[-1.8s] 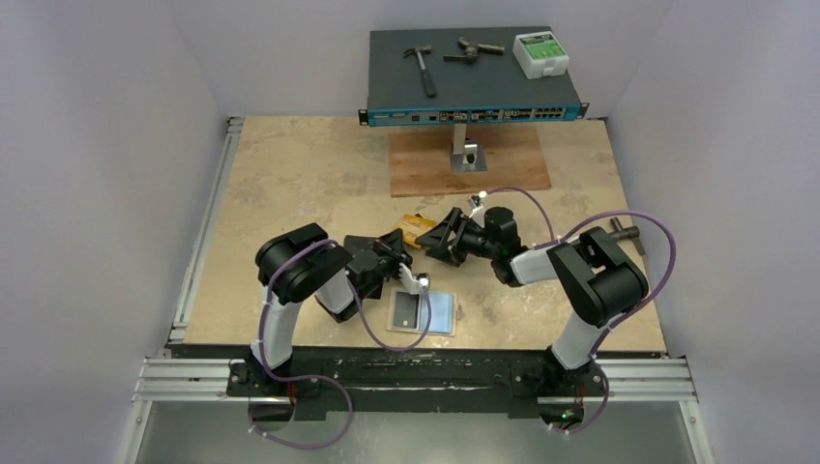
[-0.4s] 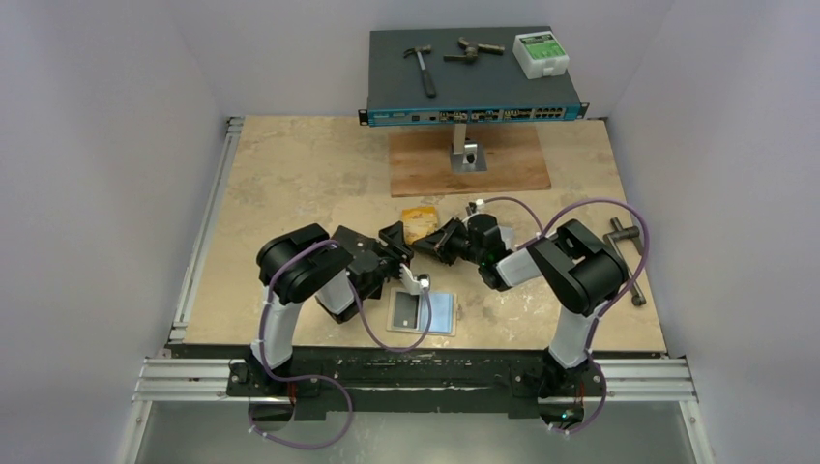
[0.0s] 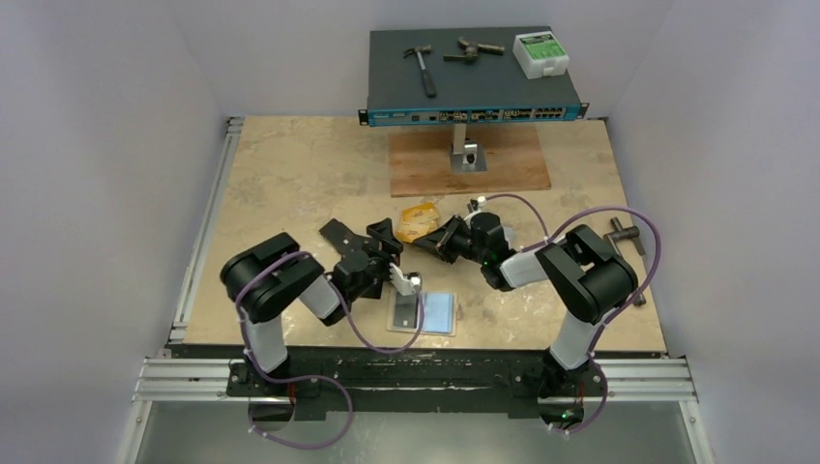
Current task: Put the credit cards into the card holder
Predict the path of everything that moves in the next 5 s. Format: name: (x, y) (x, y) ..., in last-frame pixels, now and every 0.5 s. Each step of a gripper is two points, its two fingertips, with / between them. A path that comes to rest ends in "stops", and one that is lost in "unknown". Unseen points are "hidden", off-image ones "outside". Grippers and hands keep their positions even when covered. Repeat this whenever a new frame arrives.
gold credit card: (414, 228) (418, 229) (403, 248) (393, 258) (384, 268) (386, 268) (402, 252) (403, 247) (410, 241) (416, 235) (434, 271)
robot's left gripper: (391, 219)/(391, 244) (368, 188)/(377, 227) (375, 239)/(374, 277) (375, 258)/(372, 283) (376, 271)/(375, 276) (380, 272)/(379, 273) (394, 249)/(394, 250) (396, 246)/(396, 247) (397, 240)/(397, 241) (374, 221)/(392, 238) (363, 245)/(379, 277)
robot's right gripper: (415, 240)/(415, 241) (419, 237)/(420, 238) (414, 258)/(415, 257) (403, 282)/(404, 280) (397, 274)/(398, 273) (398, 275)/(405, 261) (400, 259)/(409, 247) (397, 238)/(399, 235) (401, 234)/(401, 233) (418, 230)/(419, 230) (446, 293)/(448, 293)

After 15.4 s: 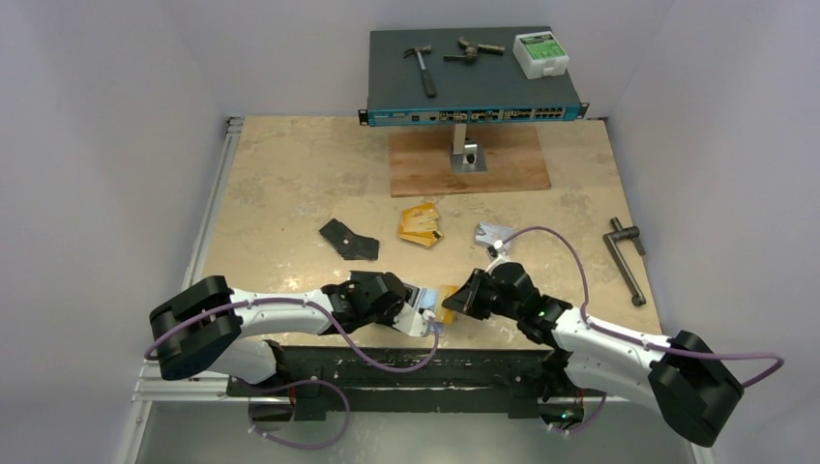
gold credit card: (446, 305) (438, 306) (441, 306) (450, 312) (453, 314) (451, 311) (451, 310) (451, 310) (442, 305) (428, 298) (423, 298)
robot's right gripper: (443, 303)/(444, 303) (433, 304)/(435, 304) (438, 305)/(439, 305) (446, 311)/(447, 311) (449, 313)/(451, 313) (447, 308)/(448, 308) (449, 310)/(451, 310) (445, 309)/(446, 309) (436, 303)/(437, 303) (422, 295)/(423, 295) (418, 297)/(419, 297)

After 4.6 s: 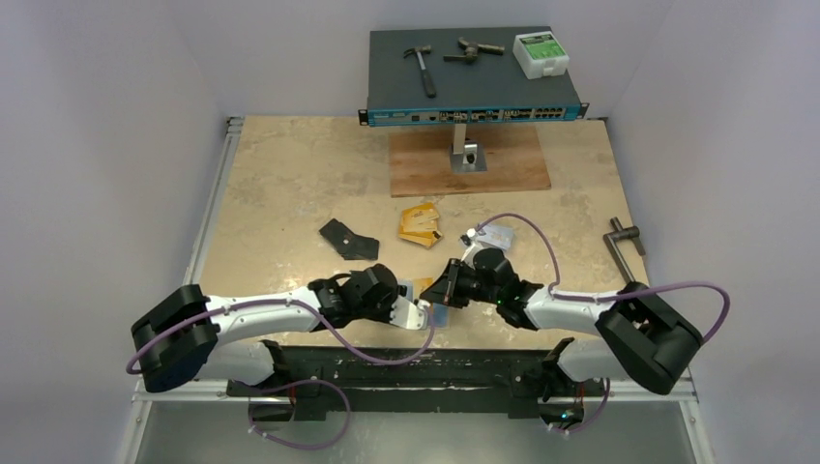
robot's left gripper: (386, 289)/(384, 303) (380, 289)/(377, 302) (378, 285)/(369, 301) (398, 306)/(385, 319) (401, 307)/(388, 316) (408, 286)/(397, 296) (405, 291)/(392, 299) (407, 306)/(395, 311) stops
robot's right gripper: (420, 295)/(421, 296) (418, 297)/(419, 297) (423, 297)/(424, 297) (421, 299)/(422, 300) (428, 303)/(429, 303) (431, 294)/(432, 294) (433, 289)/(435, 289) (437, 289)/(438, 289) (436, 287)/(437, 287) (434, 292)/(435, 292) (433, 295)/(434, 295)

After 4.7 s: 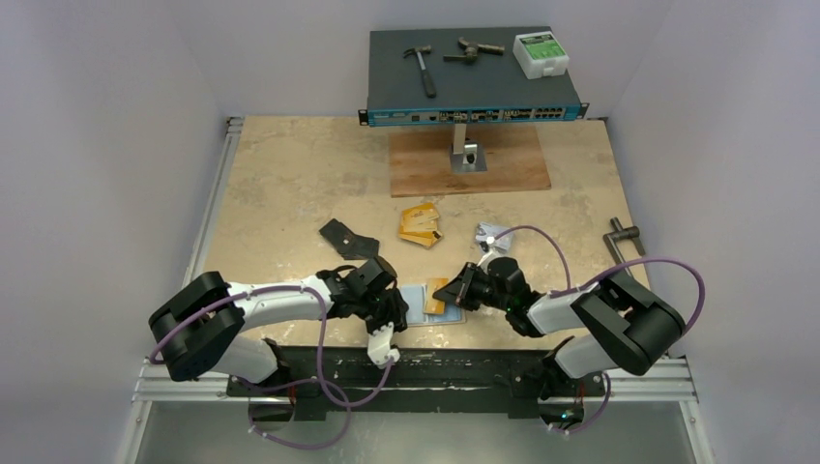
robot's right gripper: (433, 294)/(434, 294) (431, 299)/(432, 299) (428, 301)/(429, 302) (426, 299)/(429, 300) (427, 295)/(437, 297) (431, 292)/(445, 292) (438, 279)/(452, 277) (435, 266)/(437, 266) (433, 269)/(435, 269) (430, 275)/(431, 275) (428, 280)/(436, 280)

